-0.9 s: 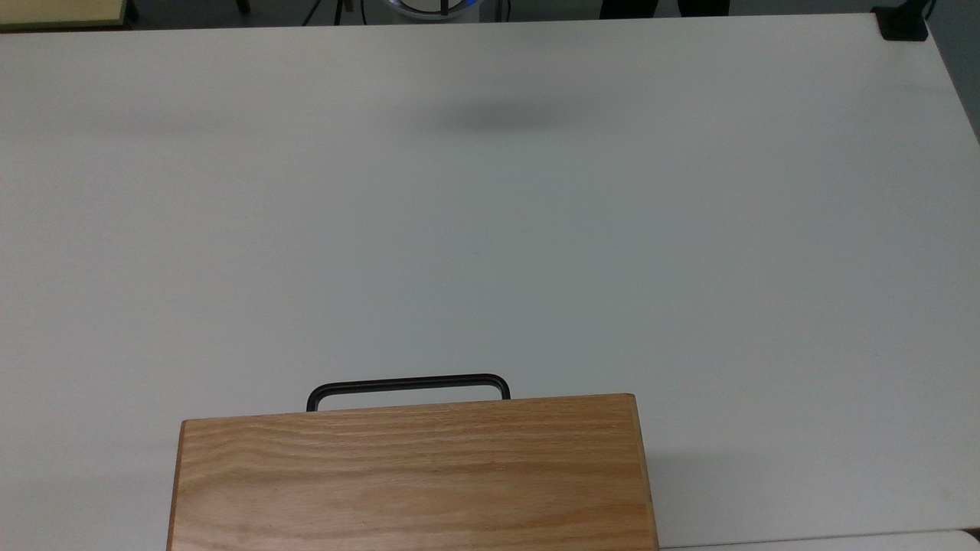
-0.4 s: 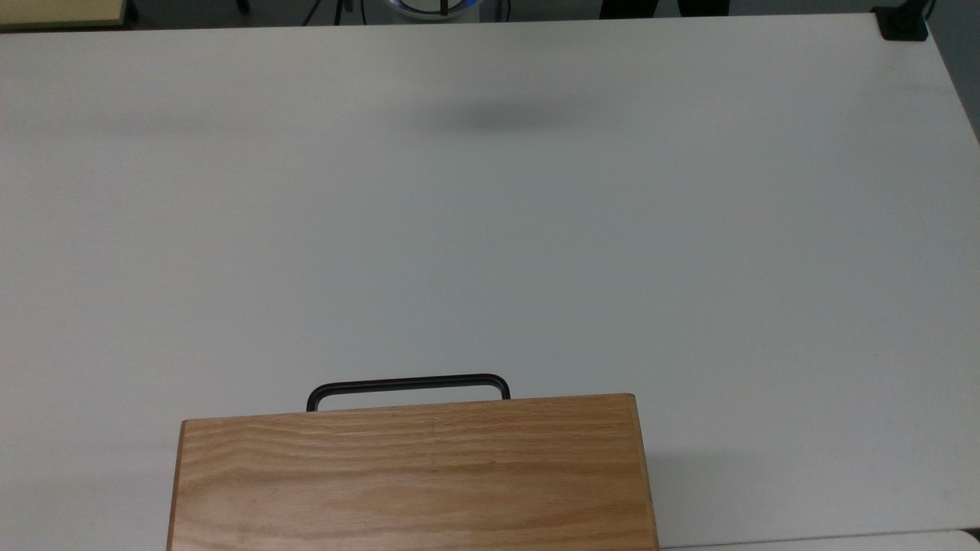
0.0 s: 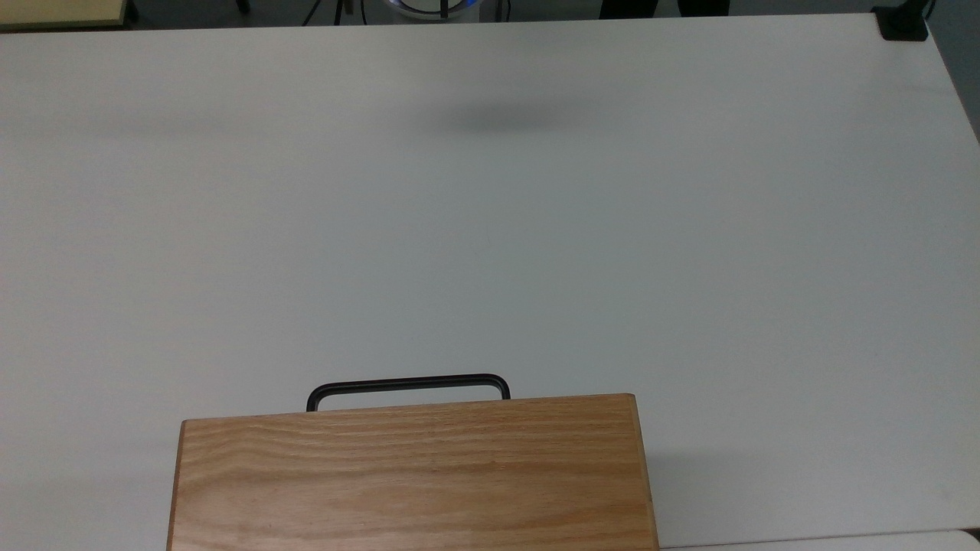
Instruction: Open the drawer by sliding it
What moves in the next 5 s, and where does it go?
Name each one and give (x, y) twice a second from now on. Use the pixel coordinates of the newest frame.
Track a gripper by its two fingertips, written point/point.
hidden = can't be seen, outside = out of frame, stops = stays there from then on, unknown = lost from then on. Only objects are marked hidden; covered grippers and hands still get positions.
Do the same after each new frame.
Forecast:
gripper: (354, 12)/(439, 15) (350, 13)/(435, 17) (316, 8)/(401, 19) (340, 1)/(405, 41) (375, 54)/(403, 107) (395, 167)/(390, 218) (408, 287)/(393, 323) (419, 342)/(405, 365) (406, 382)/(397, 394) (405, 396)/(401, 402) (405, 396)/(402, 401)

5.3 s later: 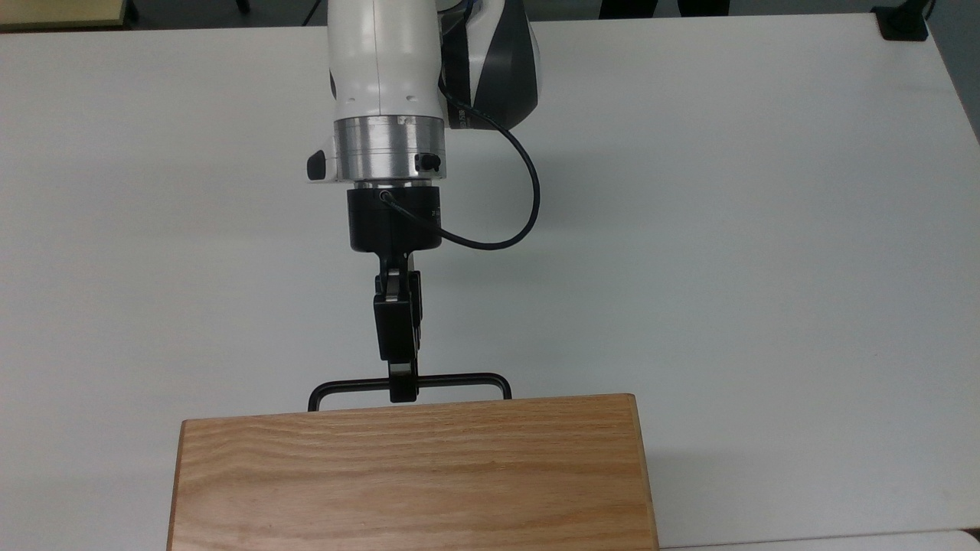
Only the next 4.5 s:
wooden drawer with black handle: (415, 528) (415, 478) (413, 388) (411, 322) (410, 308) stops
gripper: (405, 393)/(403, 399) (405, 354)/(403, 359) (405, 256)/(404, 259) (402, 196)/(401, 203) (404, 152)/(399, 182) (399, 69)/(396, 106) (392, 26)/(420, 67) (361, 20)/(428, 52) outside/(412, 10) (331, 2)/(417, 4)

